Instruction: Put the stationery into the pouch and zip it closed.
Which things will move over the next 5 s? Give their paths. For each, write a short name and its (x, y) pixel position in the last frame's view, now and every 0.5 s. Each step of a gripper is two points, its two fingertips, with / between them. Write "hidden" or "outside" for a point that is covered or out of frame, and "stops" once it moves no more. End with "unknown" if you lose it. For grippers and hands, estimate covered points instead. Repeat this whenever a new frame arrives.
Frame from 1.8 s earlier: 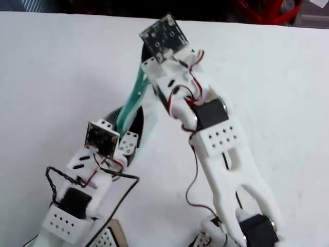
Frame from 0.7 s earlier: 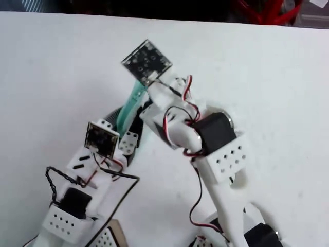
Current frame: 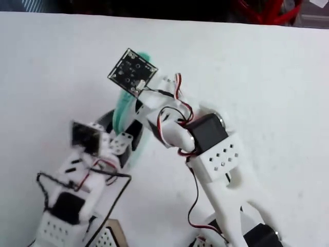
clear zip pouch with teal trim: (137, 115) (134, 116) (133, 115) (135, 111) (136, 109) (138, 110) (135, 106) (131, 90) (148, 92) (173, 130) (176, 141)
left gripper: (123, 107)/(137, 108) (116, 107)/(128, 107) (113, 107)/(124, 107) (113, 107)/(124, 107) (114, 106)/(125, 106) (116, 105)/(127, 105) (117, 101)/(127, 103) (123, 77)/(132, 81) (169, 65)/(175, 70) (210, 111)/(215, 126) (142, 116)/(154, 127)
right gripper: (140, 96)/(144, 93) (139, 91)/(143, 88) (141, 76)/(144, 74) (146, 49)/(150, 47) (163, 42)/(169, 39) (193, 59)/(206, 54) (225, 95)/(238, 92) (242, 125)/(255, 124) (243, 134)/(255, 133) (247, 134)/(258, 134) (237, 137)/(248, 137)

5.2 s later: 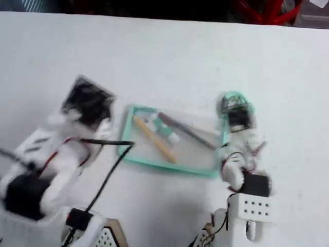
left gripper: (96, 106)/(111, 112) (63, 144)/(78, 146) (65, 133)/(80, 134) (66, 134)/(80, 135) (67, 115)/(70, 115) (39, 121)/(59, 118) (65, 117)/(81, 115) (79, 129)/(94, 128) (88, 152)/(104, 155) (93, 163)/(109, 169) (93, 165)/(109, 170)
right gripper: (230, 139)/(242, 139) (166, 186)/(167, 180) (159, 172)/(161, 168) (161, 162)/(162, 158) (191, 135)/(194, 133) (221, 127)/(225, 126) (221, 135)/(225, 135) (227, 125)/(231, 126) (223, 142)/(228, 141) (218, 165)/(223, 163) (214, 169)/(219, 167)

